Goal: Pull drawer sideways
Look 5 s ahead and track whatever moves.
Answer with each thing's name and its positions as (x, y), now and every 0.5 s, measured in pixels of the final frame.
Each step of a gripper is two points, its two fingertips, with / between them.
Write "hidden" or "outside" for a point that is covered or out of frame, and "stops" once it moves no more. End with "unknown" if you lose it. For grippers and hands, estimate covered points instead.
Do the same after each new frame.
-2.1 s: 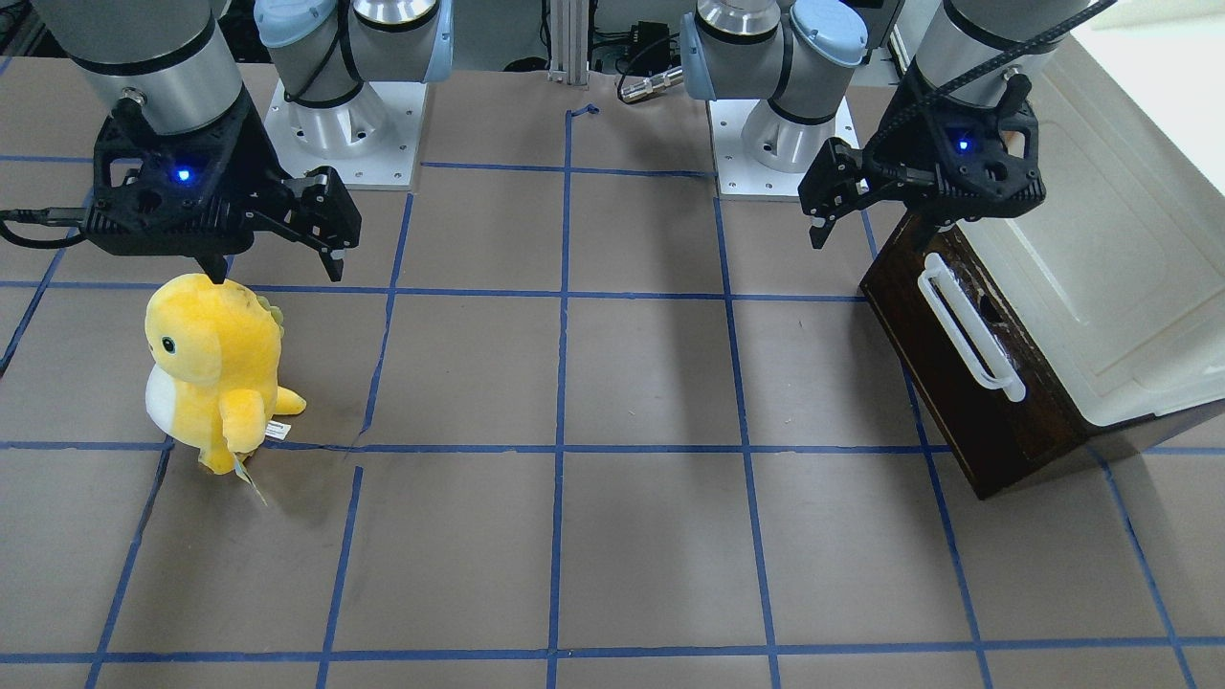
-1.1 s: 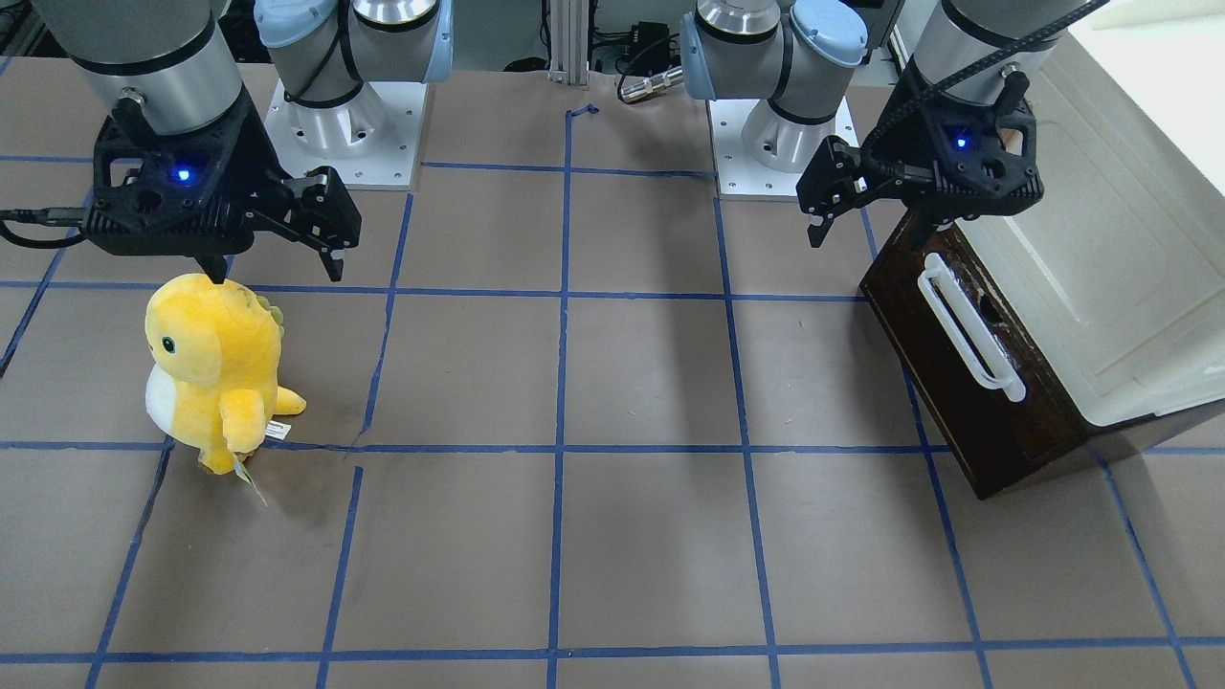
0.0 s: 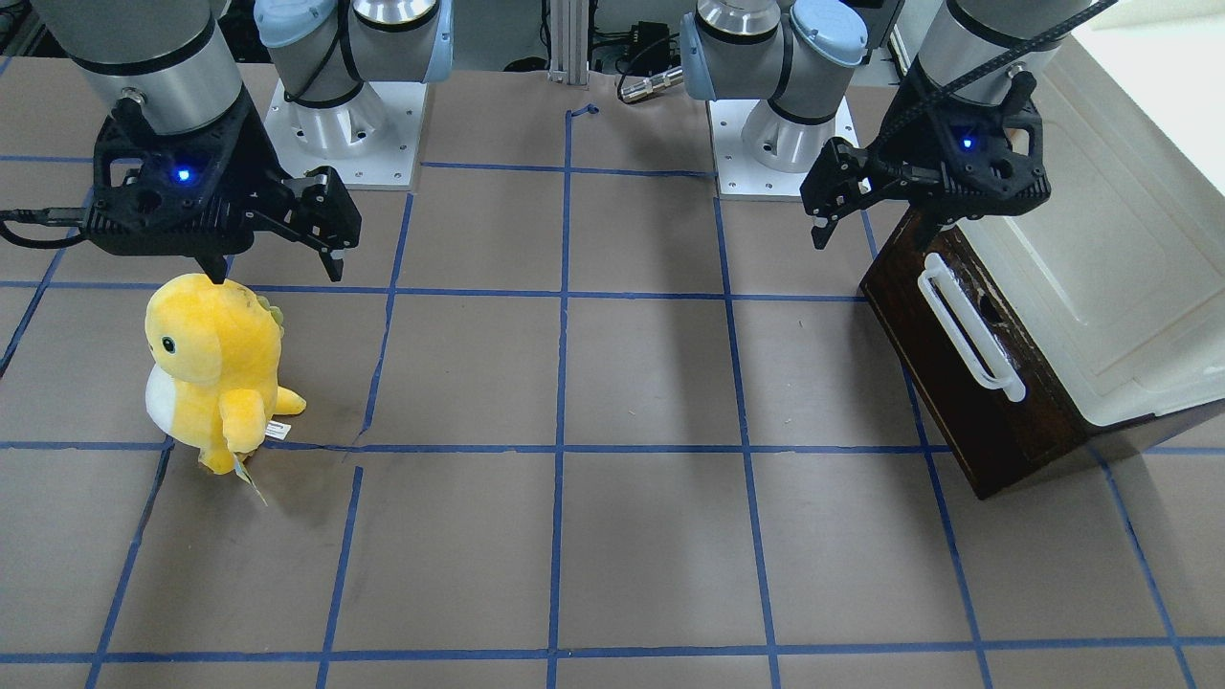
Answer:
robot's left gripper: (911, 245)/(821, 243) (923, 251)/(836, 262) (926, 304)/(850, 336) (927, 321)/(859, 363) (945, 340)/(880, 380) (964, 346)/(902, 384) (968, 346)/(914, 381) (972, 345)/(924, 376) (972, 342)/(924, 373) (968, 339)/(924, 367) (969, 335)/(925, 363)

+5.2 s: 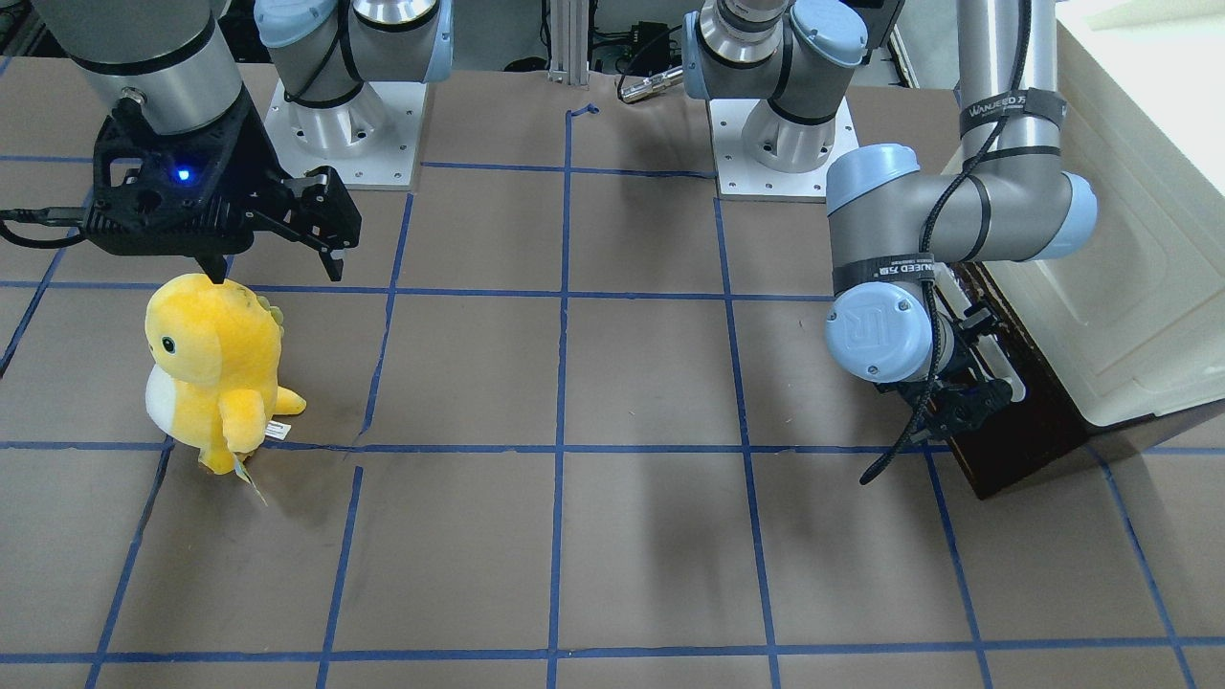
robot's left gripper: (968, 336)/(926, 362) (968, 337)/(931, 360) (977, 335)/(940, 358) (973, 337)/(942, 357) (972, 338)/(947, 354) (965, 341)/(954, 348) (966, 339)/(955, 346) (965, 341)/(953, 348) (960, 344)/(949, 351) (953, 347)/(941, 354) (948, 348)/(937, 355)

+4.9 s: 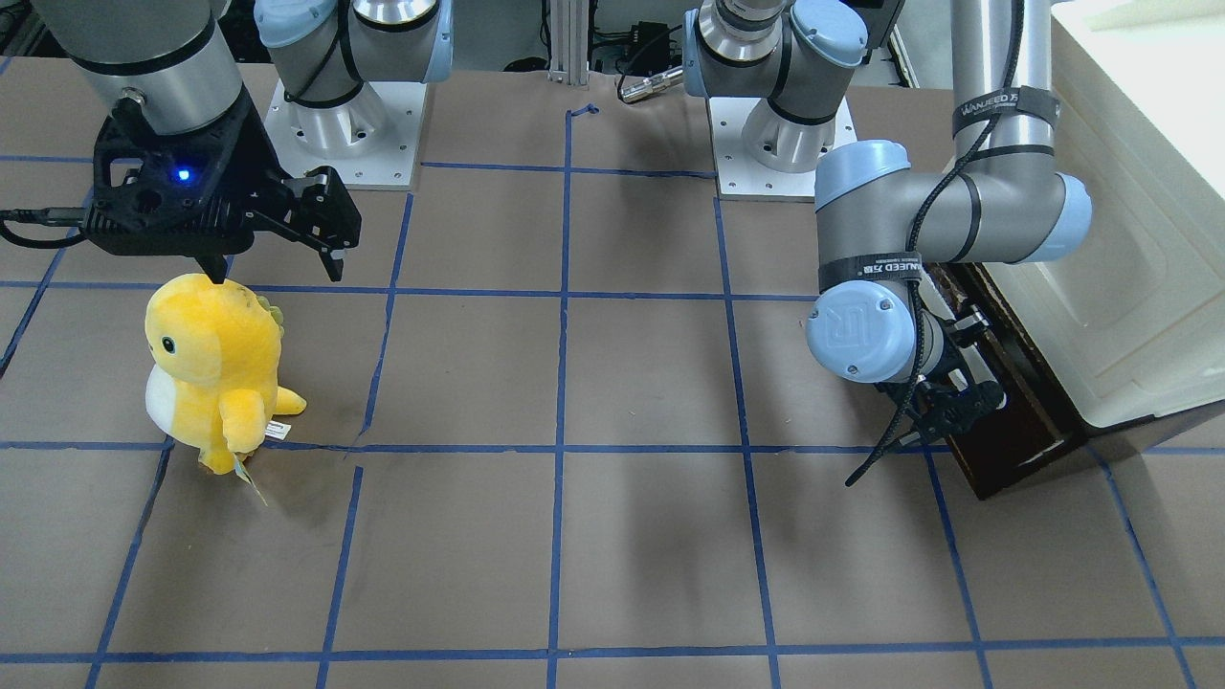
dark wooden drawer with white handle: (1022, 329) (1015, 331) (1011, 332) (1007, 333) (1002, 335) (998, 336) (989, 338) (978, 342) (968, 345) (959, 348) (951, 350)
robot's left gripper: (950, 348)/(938, 355) (941, 352)/(930, 359) (936, 352)/(925, 359) (936, 351)/(924, 358) (934, 351)/(923, 358) (925, 352)/(914, 360) (916, 355)/(905, 363) (904, 358)/(893, 366) (892, 359)/(881, 367) (881, 363)/(870, 371) (871, 367)/(860, 375)

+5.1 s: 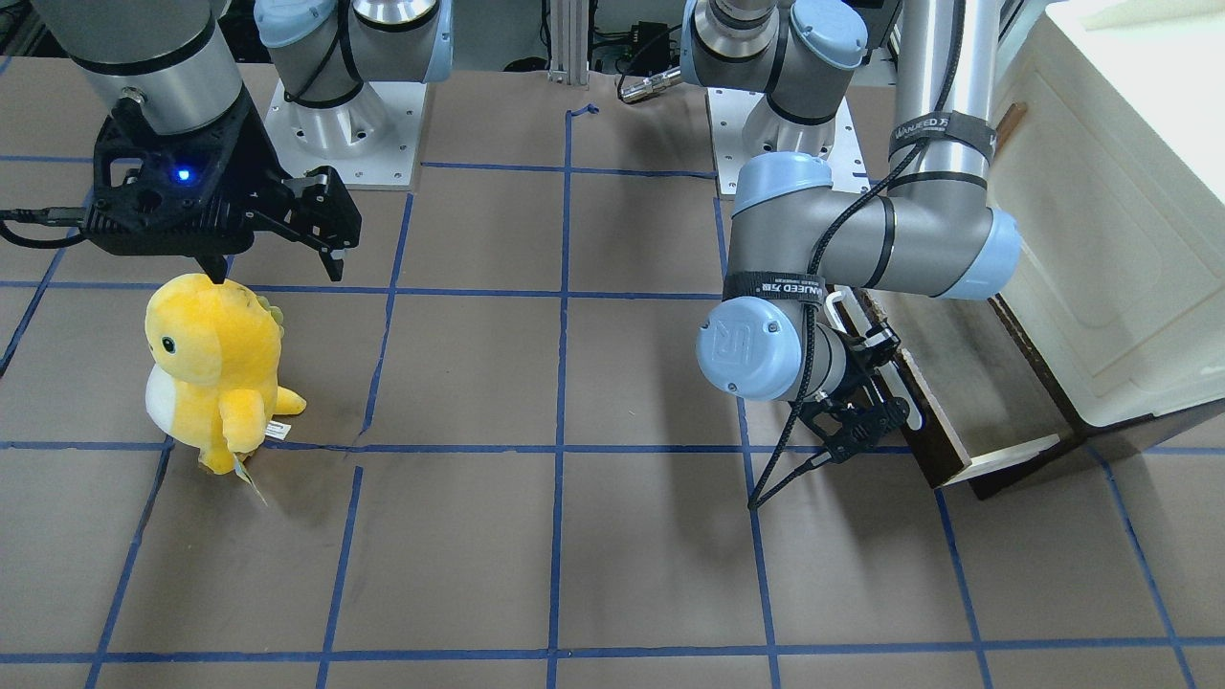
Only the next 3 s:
robot's left gripper: (870, 368)/(859, 375) (870, 368)/(858, 377) (891, 352)/(836, 391) (874, 326)/(796, 368) (887, 290)/(796, 311) (926, 271)/(829, 271) (917, 273)/(824, 271)

